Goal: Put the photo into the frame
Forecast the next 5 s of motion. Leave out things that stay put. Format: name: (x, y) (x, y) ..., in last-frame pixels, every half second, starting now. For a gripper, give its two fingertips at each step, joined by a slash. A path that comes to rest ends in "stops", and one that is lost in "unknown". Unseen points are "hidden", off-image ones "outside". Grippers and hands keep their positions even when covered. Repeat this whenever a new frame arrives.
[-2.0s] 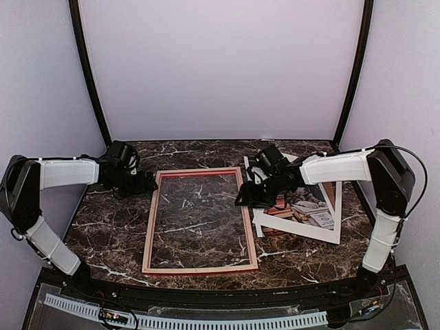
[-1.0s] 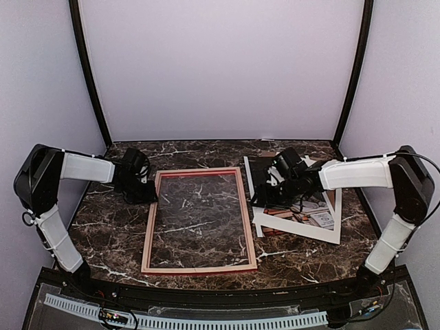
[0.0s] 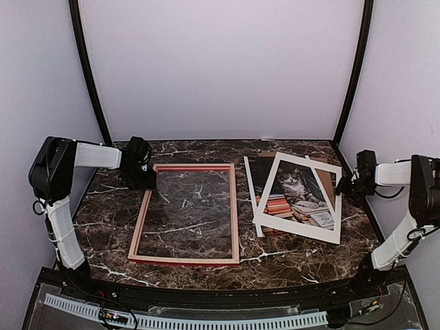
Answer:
white mat border: (302, 196) (302, 196) (300, 195) (298, 195) (297, 195) (296, 195) (295, 195) (294, 193) (295, 192) stops
robot's left gripper: (141, 187)/(155, 187) (143, 187)/(158, 187) (150, 184)/(165, 183) (208, 176)/(222, 175) (245, 188)/(260, 190) (250, 191)/(264, 193) (252, 193)/(262, 195) stops
robot's right gripper: (334, 192)/(347, 201) (334, 192)/(343, 199) (335, 196)/(339, 200) (334, 198)/(337, 201) (333, 198)/(336, 202) (332, 199)/(335, 202) (331, 198)/(333, 200) (331, 196)/(333, 199) (331, 193)/(334, 197) (330, 191)/(334, 196) (331, 188)/(334, 192)

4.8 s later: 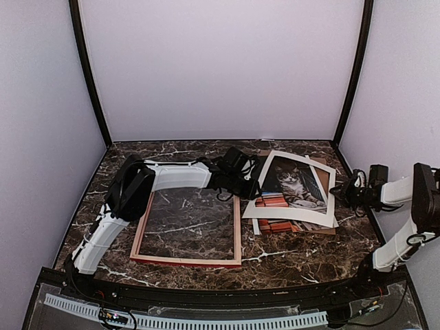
white mat border: (294, 188) (295, 190) (296, 190) (304, 175) (302, 141) (241, 157) (193, 185) (196, 198) (196, 206) (195, 207) (192, 210)
robot's left gripper: (252, 193)/(261, 196) (252, 193)/(261, 196) (252, 193)/(261, 195) (251, 193)/(263, 196) (221, 150)/(240, 153) (130, 151)/(154, 148) (104, 148)/(129, 141) (110, 155)/(135, 149) (115, 157)/(138, 151) stops
robot's right gripper: (330, 190)/(333, 194) (331, 186)/(334, 191) (331, 185)/(332, 188) (333, 165)/(333, 166) (317, 122)/(317, 122) (228, 117)/(228, 117) (216, 160)/(217, 160) (232, 187)/(232, 187) (231, 196)/(231, 196) (230, 198)/(230, 199) (224, 201)/(225, 202)

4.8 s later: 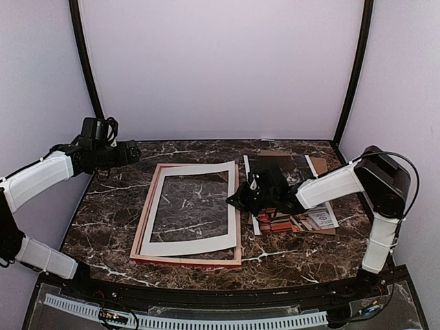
white mat border: (194, 208) (191, 210) (191, 210) (191, 211) (191, 212) (190, 212) (188, 212) stops
robot's left gripper: (116, 159)/(140, 152) (117, 160)/(141, 153) (118, 161)/(142, 155) (124, 162)/(147, 156) (168, 167)/(191, 167) (228, 176)/(250, 180) (250, 195)/(269, 199) (242, 195)/(263, 199) (243, 196)/(264, 199) (247, 197)/(265, 199) (248, 198)/(265, 199)
robot's right gripper: (227, 201)/(227, 202) (221, 202)/(224, 205) (217, 201)/(227, 209) (225, 195)/(240, 204) (284, 173)/(302, 183) (325, 190)/(341, 199) (327, 205)/(342, 215) (327, 205)/(341, 215) (327, 210)/(338, 219) (329, 217)/(336, 223) (331, 216)/(335, 220)

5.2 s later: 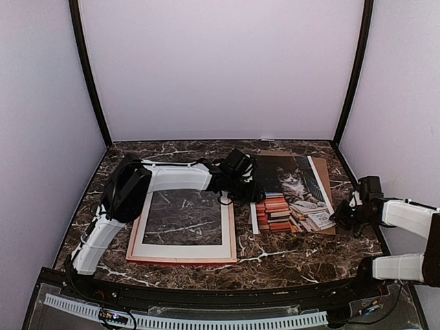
cat and books photo: (287, 192) (302, 178) (307, 173) (300, 178) (279, 184) (258, 190) (247, 194) (245, 195) (233, 198) (210, 203) (187, 208)
robot's left gripper: (249, 198)/(265, 199) (248, 198)/(266, 200) (239, 185)/(259, 186) (202, 179)/(221, 174) (195, 183)/(210, 172) (203, 186)/(214, 175) (206, 189)/(212, 184) (209, 189)/(209, 188) (197, 182)/(198, 182) (162, 186)/(163, 186) (154, 195)/(154, 195)
robot's right gripper: (330, 217)/(334, 221) (338, 202)/(339, 202) (340, 143)/(341, 143) (265, 181)/(265, 181) (235, 202)/(235, 202) (222, 213)/(222, 213) (217, 215)/(218, 215) (210, 218)/(220, 213) (218, 208)/(237, 201) (255, 198)/(274, 195) (257, 204)/(275, 200)

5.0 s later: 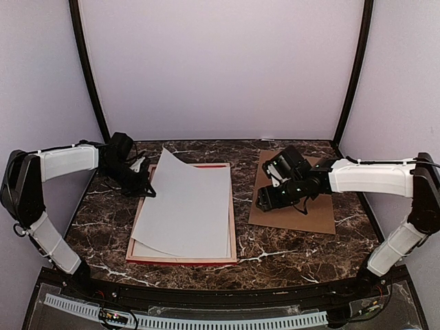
robot's left gripper: (154, 195)/(154, 195) (152, 199)/(153, 198) (151, 199)/(153, 198) (145, 200)/(155, 196) (133, 193)/(150, 190) (141, 181)/(163, 179) (184, 175)/(208, 177) (226, 181)/(248, 184) (243, 193)/(263, 194) (248, 198)/(266, 198) (250, 202)/(264, 200)
robot's right gripper: (257, 204)/(275, 200) (257, 205)/(275, 201) (258, 206)/(276, 203) (260, 206)/(278, 202) (267, 209)/(286, 206) (282, 200)/(306, 200) (317, 194)/(340, 201) (327, 192)/(346, 203) (323, 195)/(341, 206) (319, 191)/(335, 202) (321, 192)/(330, 203)

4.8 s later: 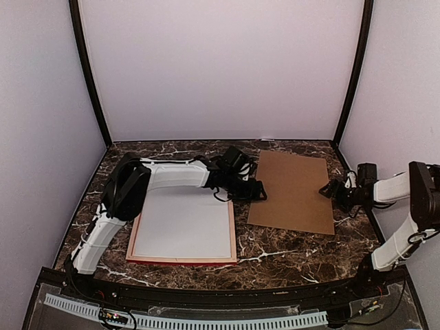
brown backing board: (291, 191) (290, 190) (293, 184) (292, 178) (285, 173) (274, 169) (263, 166) (255, 164) (250, 163) (243, 162) (240, 162)
robot's left gripper: (251, 201)/(266, 200) (247, 201)/(261, 198) (250, 204)/(264, 202) (251, 211)/(265, 208) (258, 210)/(270, 207) (261, 188)/(274, 185) (254, 171)/(266, 166) (244, 144)/(258, 137) (246, 123)/(260, 116) (242, 135)/(258, 130) (237, 134)/(247, 132)
robot's right gripper: (319, 191)/(331, 202) (323, 185)/(330, 195) (320, 177)/(323, 187) (315, 157)/(321, 168) (299, 151)/(306, 161) (284, 150)/(291, 159) (267, 146)/(274, 155) (255, 143)/(263, 153) (248, 138)/(254, 148) (240, 141)/(245, 151) (238, 144)/(243, 154)

